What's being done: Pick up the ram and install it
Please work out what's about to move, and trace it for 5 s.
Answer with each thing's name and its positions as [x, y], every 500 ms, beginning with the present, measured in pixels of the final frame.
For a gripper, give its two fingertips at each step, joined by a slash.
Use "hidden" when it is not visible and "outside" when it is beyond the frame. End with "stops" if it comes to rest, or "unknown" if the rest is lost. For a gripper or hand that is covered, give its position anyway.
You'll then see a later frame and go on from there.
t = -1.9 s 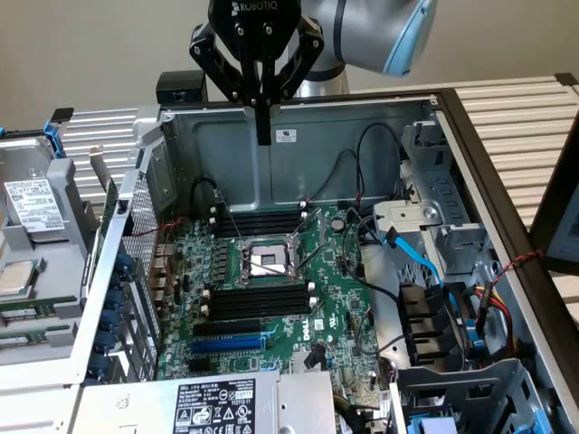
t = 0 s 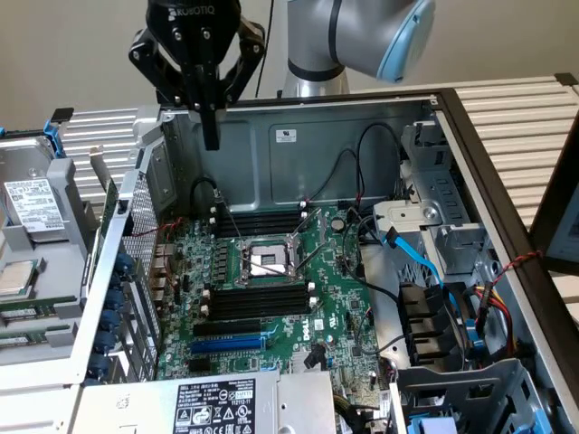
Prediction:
black two-finger gripper: [209, 150]/[215, 150] [189, 152]/[195, 152] [169, 154]/[175, 154] [149, 156]/[156, 156] [124, 159]/[130, 158] [103, 161]/[109, 160] [79, 164]/[85, 163] [57, 167]/[64, 166] [35, 169]/[42, 168] outside outside

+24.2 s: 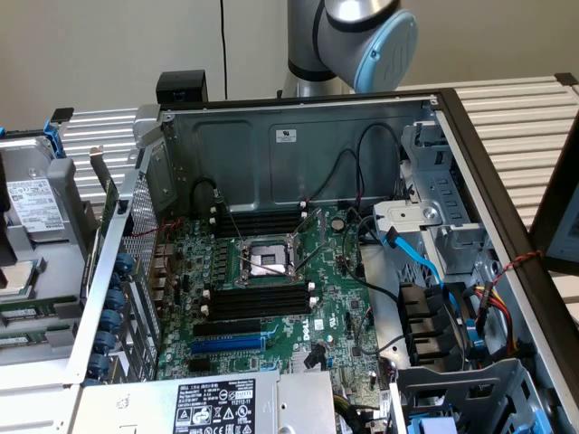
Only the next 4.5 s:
black two-finger gripper: [2, 287]/[9, 263] [5, 293]/[13, 270] [9, 300]/[17, 277] [12, 308]/[20, 285] [15, 316]/[23, 292] [19, 323]/[27, 299] [22, 329]/[30, 305] [26, 336]/[33, 311] [29, 341]/[36, 316] [31, 344]/[38, 320]

